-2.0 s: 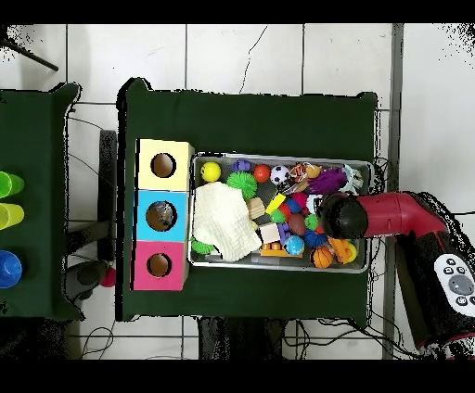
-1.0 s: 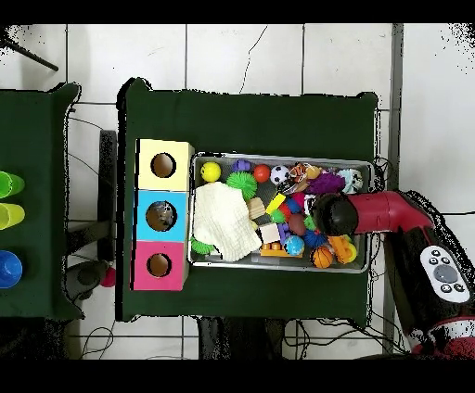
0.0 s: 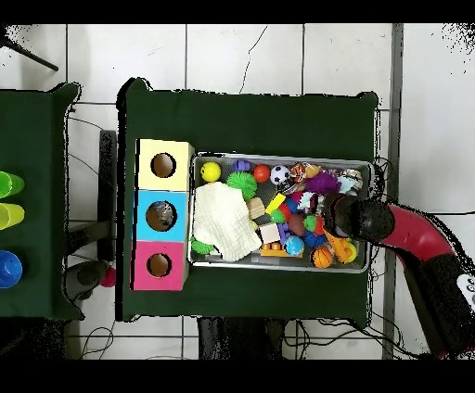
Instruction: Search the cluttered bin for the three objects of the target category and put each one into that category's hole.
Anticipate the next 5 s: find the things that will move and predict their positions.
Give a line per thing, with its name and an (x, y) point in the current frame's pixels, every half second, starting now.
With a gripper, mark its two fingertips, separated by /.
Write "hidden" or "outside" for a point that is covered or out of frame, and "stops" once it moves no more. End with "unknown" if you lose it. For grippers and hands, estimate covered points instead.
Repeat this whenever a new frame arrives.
light blue cloth: (325, 196) (297, 208) (278, 213) (270, 215) (262, 213) (247, 211) (232, 210) (221, 210) (226, 207) (239, 205) (251, 209)
cream cloth: (224, 220) (224, 220) (224, 220) (224, 220) (224, 220) (221, 220) (217, 220) (214, 219) (214, 219) (217, 219) (220, 219)
blue spiky ball with eyes: (296, 205) hidden hidden hidden (309, 208) stops
long orange toy brick: (336, 242) (335, 244) hidden hidden (341, 231) stops
purple spiky ball: (321, 184) (312, 185) (305, 186) (302, 186) (302, 188) stops
gripper: (319, 199)/(319, 199) (296, 203)/(297, 203) (272, 207)/(272, 207) (259, 208)/(260, 208) (252, 208)/(253, 208) (239, 211)/(240, 211) (222, 210)/(222, 210) (210, 213)/(211, 213) (210, 218)/(224, 218) (236, 212)/(251, 210) (265, 219)/(279, 218)

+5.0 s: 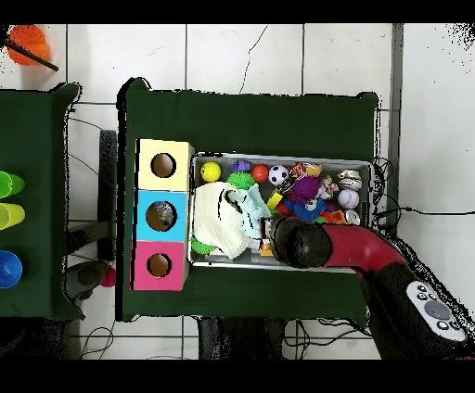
gripper: (266, 220)/(280, 218) (275, 225)/(289, 222) (291, 219)/(305, 215) (305, 218)/(319, 214) (318, 218)/(333, 212) (332, 216)/(347, 211) (347, 213)/(361, 208) (344, 214)/(358, 209) (330, 219)/(344, 216) (329, 229)/(343, 225) (333, 236)/(346, 232)

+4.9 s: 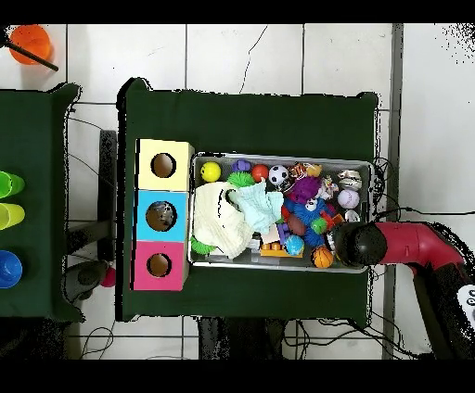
light blue cloth: (257, 206) (257, 206) (257, 206) (256, 207) (253, 207) (248, 207) (244, 207) (241, 207) stops
blue spiky ball with eyes: (308, 209) (308, 209) (308, 208) (302, 206) (293, 204) (284, 198) (279, 190) (279, 185) (274, 182) stops
blue spiky ball with eyes: (315, 233) (314, 233) (315, 230) (310, 226) (298, 224) (283, 221) (266, 215) (251, 206) (240, 199) (235, 197) (238, 200)
long orange toy brick: (338, 234) (338, 234) (336, 228) (331, 224) (319, 224) (305, 227) (289, 227) (274, 222) (258, 213) (250, 212) (256, 217)
small orange basketball: (321, 257) (324, 257) (323, 257) (318, 252) (311, 253) (303, 257) (299, 255) (298, 251) hidden hidden hidden
purple spiky ball: (305, 188) (305, 188) (305, 188) (303, 187) (301, 185) (300, 184) (304, 188) (312, 192) (320, 192) stops
gripper: (332, 236)/(345, 231) (331, 235)/(344, 230) (335, 223)/(335, 223) (328, 217)/(328, 217) (314, 217)/(315, 217) (299, 218)/(299, 218) (283, 220)/(283, 220) (268, 214)/(268, 214) (252, 205)/(253, 205) (241, 205)/(242, 205) (252, 209)/(253, 209)

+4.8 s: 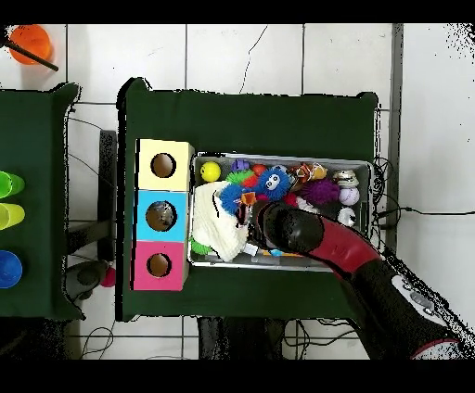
blue spiky ball with eyes: (235, 198) (243, 203) (261, 213) (290, 218) (306, 215) (303, 217) stops
long orange toy brick: (250, 215) (264, 219) (285, 220) (311, 220) (331, 219) (336, 221) stops
gripper: (245, 208)/(246, 208) (263, 213)/(263, 213) (285, 217)/(285, 217) (315, 213)/(315, 213) (340, 212)/(341, 212) (339, 213)/(354, 211) (339, 208)/(354, 207) (337, 198)/(352, 197) (339, 178)/(354, 176) (323, 170)/(338, 168) (300, 168)/(315, 165)

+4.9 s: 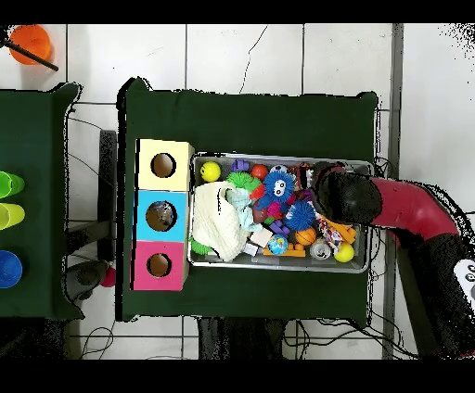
gripper: (308, 168)/(323, 165) (297, 170)/(312, 168) (303, 179)/(317, 178) (304, 192)/(318, 191) (289, 199)/(303, 200) (278, 207)/(291, 208) (280, 210)/(293, 210) (285, 207)/(297, 207) (290, 207)/(297, 206) (296, 209)/(302, 207) (311, 206)/(311, 206)

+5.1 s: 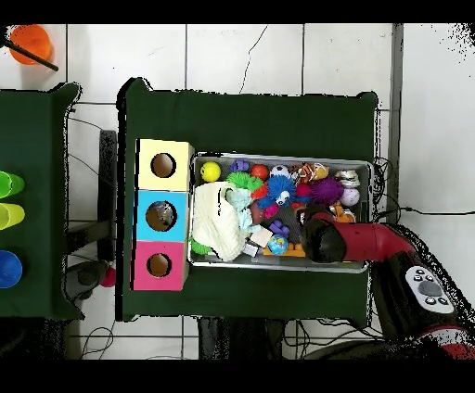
gripper: (315, 204)/(315, 204) (317, 202)/(317, 202) (318, 201)/(318, 201) (337, 199)/(337, 199) (339, 200)/(343, 199) (337, 201)/(344, 200) (317, 202)/(330, 203) (273, 220)/(285, 220) (248, 221)/(261, 221) (237, 218)/(249, 219) (222, 212)/(234, 216)

